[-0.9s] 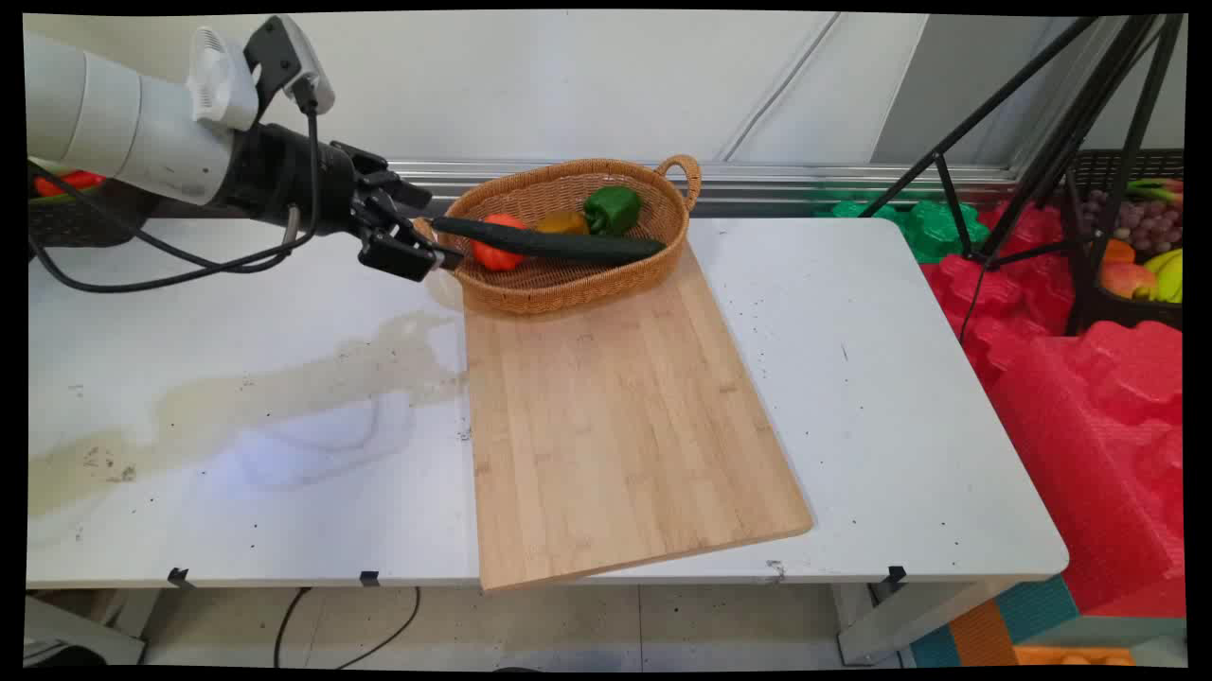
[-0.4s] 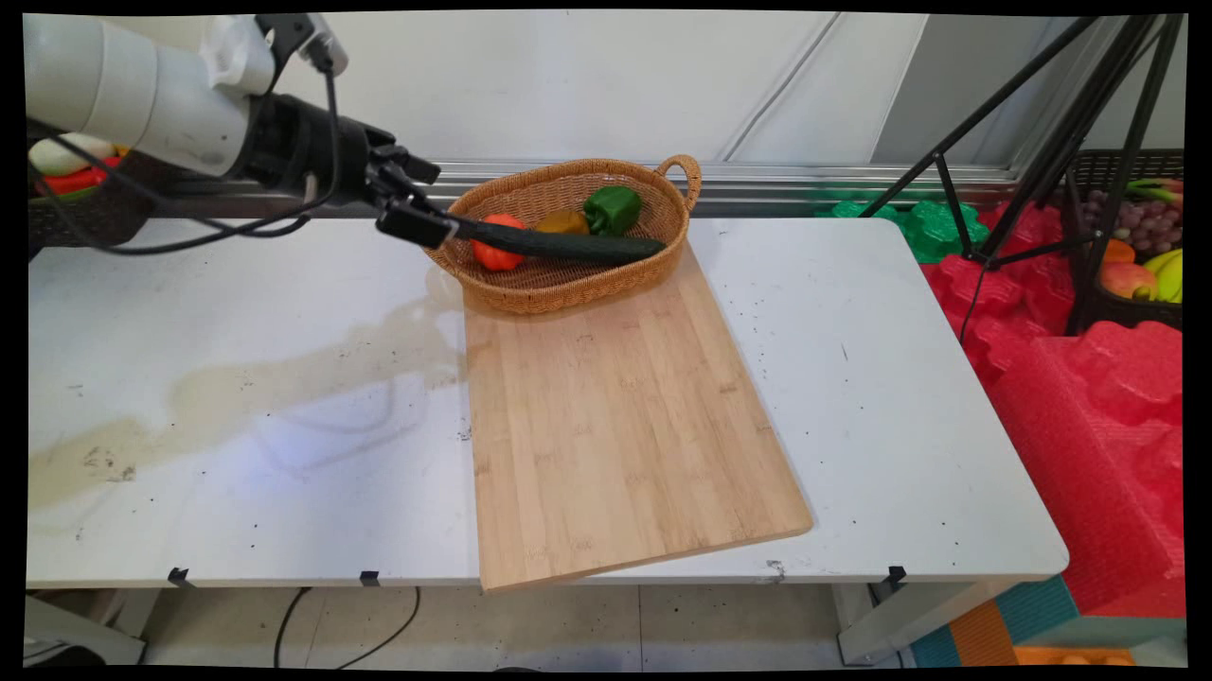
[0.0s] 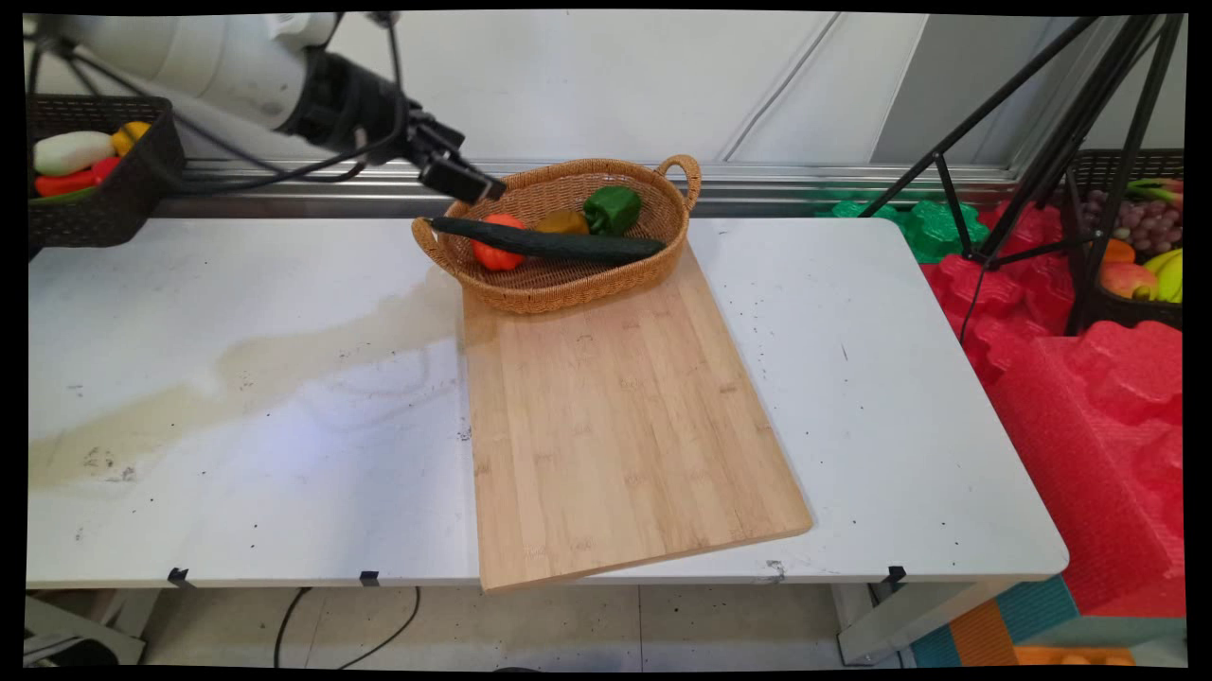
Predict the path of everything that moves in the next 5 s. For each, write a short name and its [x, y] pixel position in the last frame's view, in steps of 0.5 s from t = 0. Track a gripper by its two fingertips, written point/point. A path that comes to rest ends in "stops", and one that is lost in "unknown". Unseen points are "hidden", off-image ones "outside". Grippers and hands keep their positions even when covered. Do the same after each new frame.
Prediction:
yellow bell pepper: [561, 227] [561, 227] [561, 227] [561, 227] [561, 227] [561, 227] [559, 225] [559, 207] [566, 180] [594, 202] [619, 250]
robot gripper: [489, 195]/[502, 187] [527, 175]/[536, 167] [552, 183]/[557, 169] [567, 202]/[565, 184] [580, 221]/[565, 197] [589, 232]/[564, 207] [591, 231]/[566, 210] [585, 203]/[563, 187] [593, 171]/[572, 160] [628, 198]/[603, 182] [653, 247]/[629, 228]

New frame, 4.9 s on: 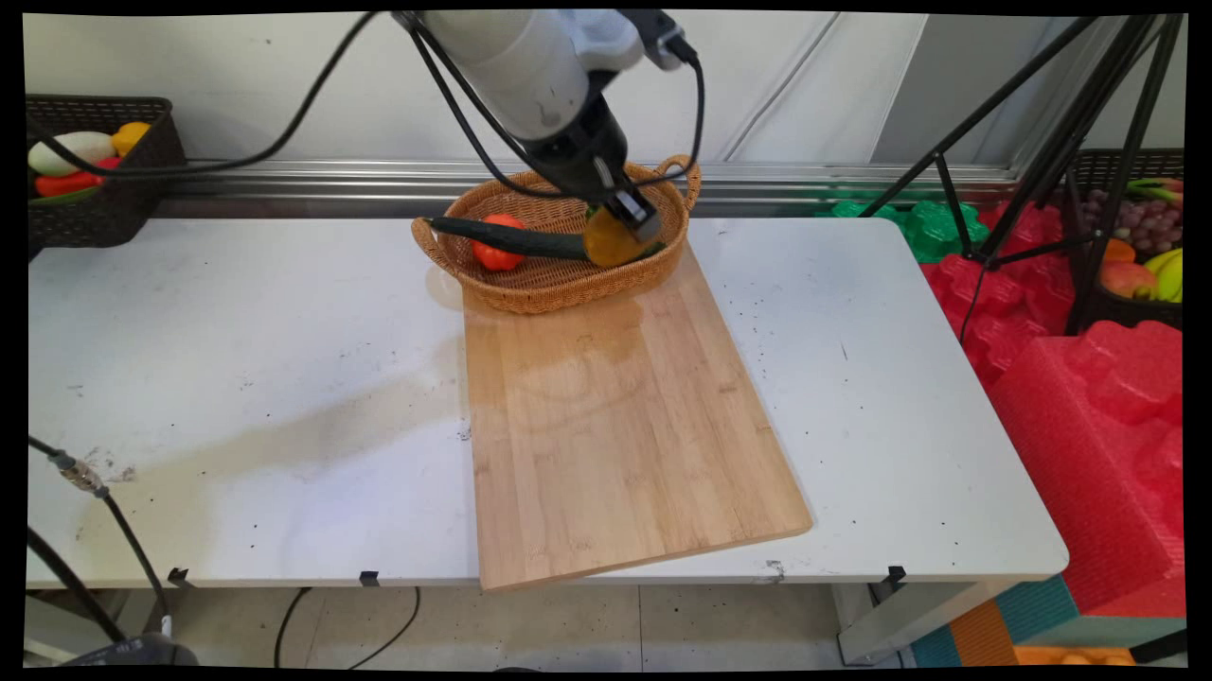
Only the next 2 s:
yellow bell pepper: [615, 236] [629, 289] [640, 333] [644, 344] [647, 356]
robot gripper: [650, 233]/[625, 214] [664, 287]/[639, 268] [674, 333]/[648, 314] [681, 353]/[652, 326] [688, 374]/[657, 339]

